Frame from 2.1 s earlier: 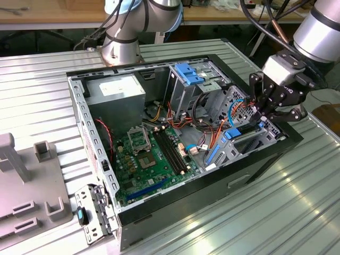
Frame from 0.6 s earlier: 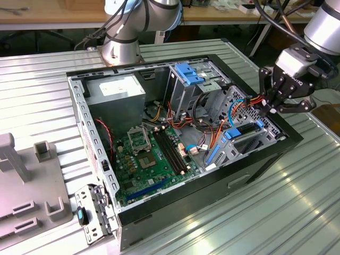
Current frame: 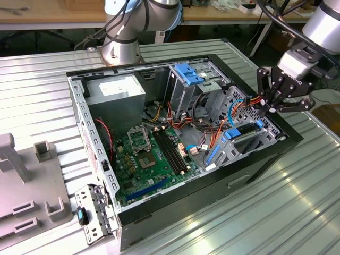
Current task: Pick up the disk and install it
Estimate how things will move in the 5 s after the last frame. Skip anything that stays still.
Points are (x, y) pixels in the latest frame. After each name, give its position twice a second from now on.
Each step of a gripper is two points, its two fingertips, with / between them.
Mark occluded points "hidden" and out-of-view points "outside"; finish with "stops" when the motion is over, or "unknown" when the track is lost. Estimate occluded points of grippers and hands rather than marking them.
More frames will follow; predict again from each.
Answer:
gripper: (264, 113)/(264, 114) (263, 112)/(263, 113) (262, 111)/(262, 112) (261, 110)/(261, 111) (259, 109)/(259, 109) (256, 104)/(257, 104) stops

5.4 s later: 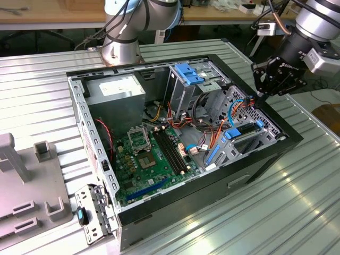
gripper: (260, 101)/(260, 101) (261, 98)/(261, 98) (261, 98)/(261, 98) (262, 97)/(262, 97) (262, 97)/(262, 97) (262, 97)/(262, 97) (264, 94)/(264, 94) (265, 93)/(266, 93) (264, 93)/(266, 93) stops

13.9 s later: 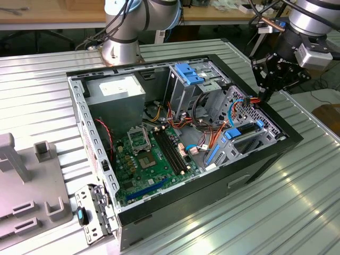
black power cable connector: (261, 100) (259, 101) (258, 101) (256, 102) (254, 102) (254, 102) (253, 102) (253, 102) (255, 102) stops
gripper: (264, 97)/(267, 97) (261, 98)/(264, 98) (258, 99)/(261, 99) (257, 99)/(259, 100) (256, 100)/(258, 100) (255, 100)/(258, 101) (255, 100)/(258, 101) (255, 100)/(258, 101) (256, 100)/(259, 101) (259, 99)/(262, 100) (259, 100)/(261, 101)

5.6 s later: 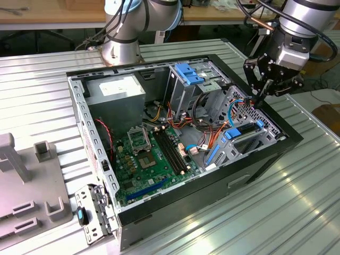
black power cable connector: (256, 104) (255, 104) (254, 104) (254, 104) (254, 105) (254, 105) (254, 105) (253, 105) (252, 106) (250, 108) (251, 112)
gripper: (258, 101)/(260, 102) (256, 101)/(259, 102) (256, 102)/(258, 103) (255, 102)/(258, 103) (255, 103)/(258, 104) (255, 103)/(258, 105) (255, 104)/(258, 105) (255, 104)/(258, 105) (254, 105)/(256, 106) (253, 106)/(255, 108) (256, 110)/(258, 112)

